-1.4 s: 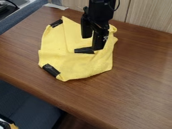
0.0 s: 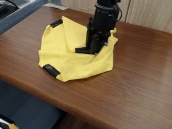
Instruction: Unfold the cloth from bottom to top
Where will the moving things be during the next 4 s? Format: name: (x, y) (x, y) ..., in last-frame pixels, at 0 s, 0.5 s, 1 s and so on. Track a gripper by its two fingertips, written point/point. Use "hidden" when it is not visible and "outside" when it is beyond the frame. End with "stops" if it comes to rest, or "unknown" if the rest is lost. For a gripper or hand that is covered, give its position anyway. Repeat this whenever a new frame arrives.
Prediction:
yellow cloth with black tape: (77, 50) (79, 48) (81, 46) (83, 44) (87, 43) (89, 42) stops
black robot gripper: (90, 50)/(94, 53) (94, 39)/(98, 41) (99, 27)/(102, 29) (104, 17)/(107, 18) (112, 21)/(115, 22) (115, 26)/(118, 27) (112, 20)/(117, 23) (110, 11)/(117, 17) (107, 3)/(117, 11)

